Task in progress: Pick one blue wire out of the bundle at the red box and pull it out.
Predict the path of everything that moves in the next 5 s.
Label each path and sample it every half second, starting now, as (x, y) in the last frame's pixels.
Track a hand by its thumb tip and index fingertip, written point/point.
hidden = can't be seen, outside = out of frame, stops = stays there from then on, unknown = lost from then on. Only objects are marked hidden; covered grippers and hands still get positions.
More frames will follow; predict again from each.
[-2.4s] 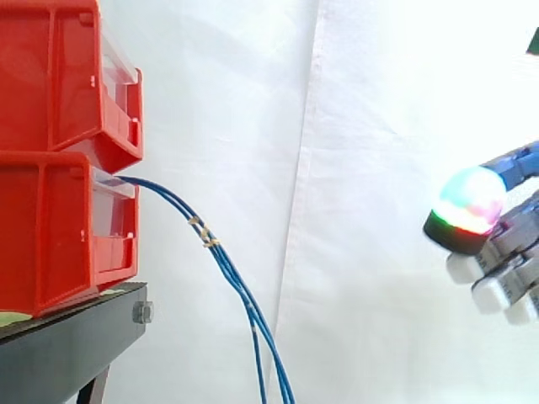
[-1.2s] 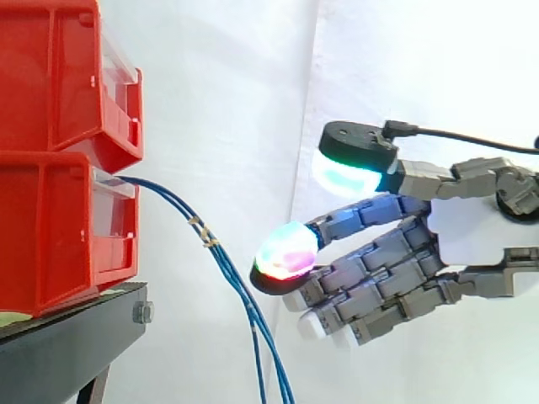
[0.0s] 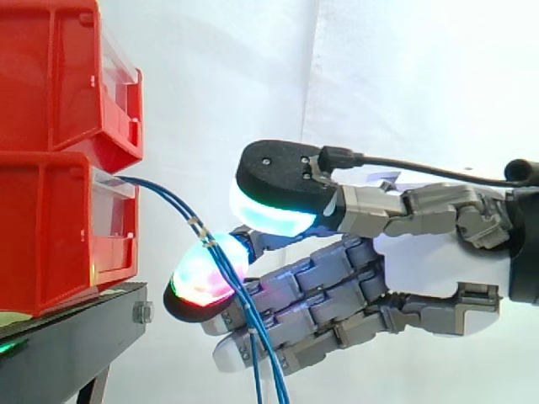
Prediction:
blue wire: (229, 268) (230, 268) (229, 268) (227, 268) (229, 268) (235, 266) (266, 250) (305, 230) (343, 220) (358, 217) (358, 197)
blue wire: (227, 269) (227, 269) (227, 269) (225, 270) (227, 270) (233, 269) (261, 250) (298, 224) (329, 213) (340, 208) (349, 194)
blue wire: (224, 273) (226, 274) (225, 274) (224, 274) (226, 273) (232, 271) (258, 250) (291, 222) (324, 212) (334, 207) (339, 191)
five-fingered robot hand: (248, 205)/(195, 284) (221, 244)/(181, 310) (230, 252)/(194, 313) (233, 256)/(196, 314) (232, 252)/(196, 304) (225, 236)/(191, 278) (251, 213)/(217, 255) (289, 186)/(255, 233) (325, 180)/(294, 228) (333, 176)/(303, 223) (340, 156)/(313, 209)

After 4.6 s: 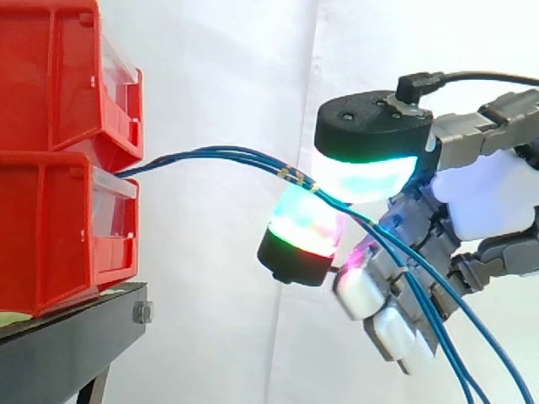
blue wire: (360, 217) (358, 196) (356, 191) (358, 181) (363, 168) (368, 155) (360, 138) (346, 126) (336, 147) (326, 168) (349, 193)
blue wire: (341, 207) (347, 194) (333, 193) (302, 204) (259, 223) (217, 243) (199, 250) (198, 250) (197, 252) (196, 254) (205, 255)
blue wire: (334, 206) (324, 199) (253, 240) (226, 257) stops
five-fingered robot hand: (334, 175)/(303, 222) (342, 155)/(315, 208) (348, 153)/(322, 205) (341, 134)/(312, 191) (325, 105)/(293, 169) (308, 75)/(273, 148) (308, 54)/(273, 128) (318, 52)/(285, 121) (327, 99)/(297, 157) (337, 146)/(309, 193) (371, 181)/(341, 227)

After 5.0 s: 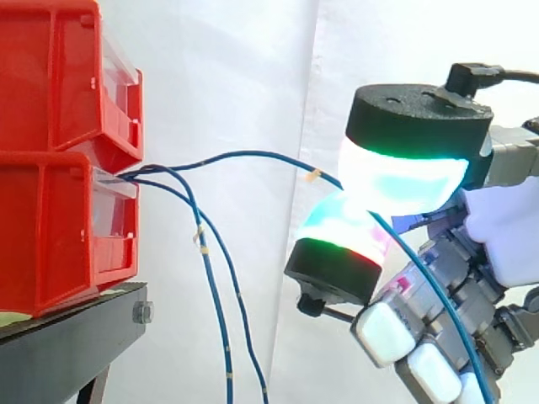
blue wire: (349, 193) (342, 211) (268, 284) (280, 255) (275, 268) stops
blue wire: (205, 255) (213, 259) (248, 259) (256, 252) (253, 257) stops
blue wire: (228, 260) (228, 260) (237, 263) (230, 264) (243, 263) stops
five-fingered robot hand: (371, 181)/(341, 227) (375, 213)/(348, 254) outside outside outside outside outside outside outside outside outside

